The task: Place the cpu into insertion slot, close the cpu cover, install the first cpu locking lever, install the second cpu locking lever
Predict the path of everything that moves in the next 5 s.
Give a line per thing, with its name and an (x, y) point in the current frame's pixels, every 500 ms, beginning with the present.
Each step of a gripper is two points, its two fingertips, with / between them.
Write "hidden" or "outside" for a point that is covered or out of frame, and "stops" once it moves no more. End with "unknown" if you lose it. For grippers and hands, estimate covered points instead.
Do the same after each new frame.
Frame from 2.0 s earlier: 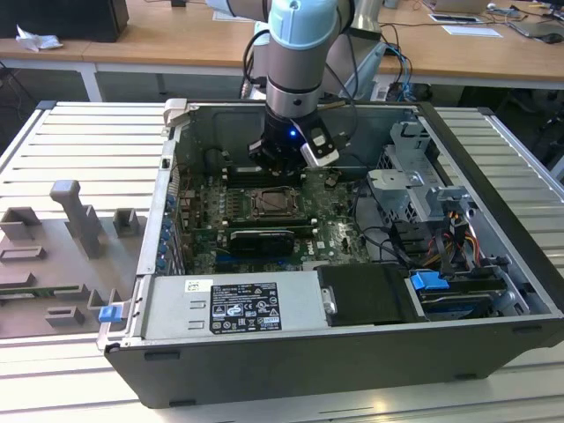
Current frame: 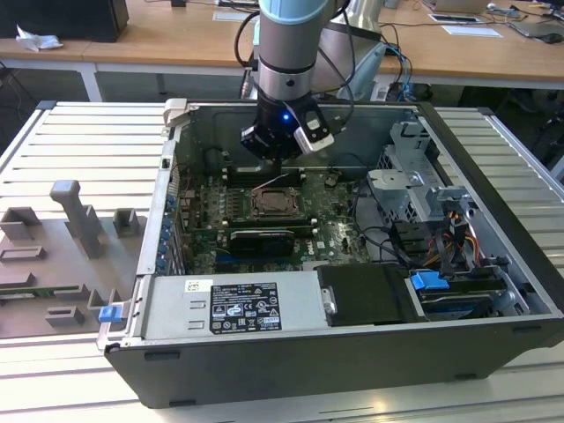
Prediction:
gripper: (276, 173)/(276, 173) (277, 175)/(276, 175) (278, 177)/(278, 177) (280, 180)/(280, 180) (280, 180)/(280, 180) (280, 180)/(280, 180) (281, 181)/(280, 181) (281, 182)/(281, 182) (282, 184)/(281, 184) stops

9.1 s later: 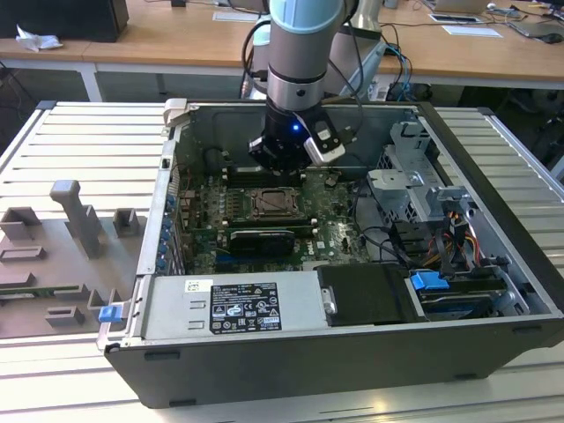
gripper: (284, 185)/(283, 185) (284, 187)/(284, 187) (285, 183)/(284, 183) (285, 186)/(284, 186) (284, 190)/(284, 190) (285, 193)/(284, 193) (285, 192)/(285, 192) (285, 194)/(285, 194) (286, 201)/(286, 201) (283, 205)/(283, 205) (272, 207)/(272, 207)

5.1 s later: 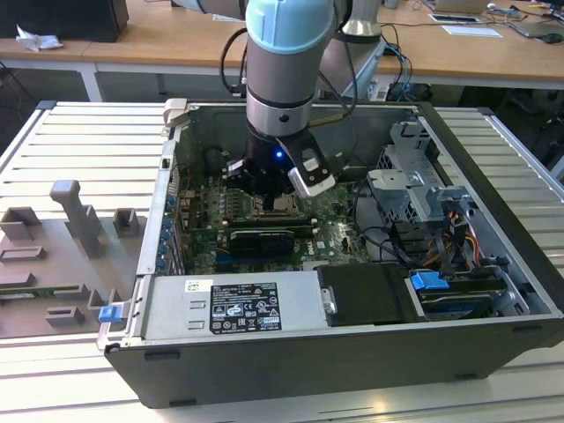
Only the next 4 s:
gripper: (269, 208)/(269, 208) (261, 214)/(261, 214) (261, 217)/(260, 217) (260, 217)/(259, 217) (256, 218)/(256, 218) (254, 218)/(254, 218) (253, 218)/(253, 218) (252, 217)/(252, 218) (252, 213)/(251, 213)

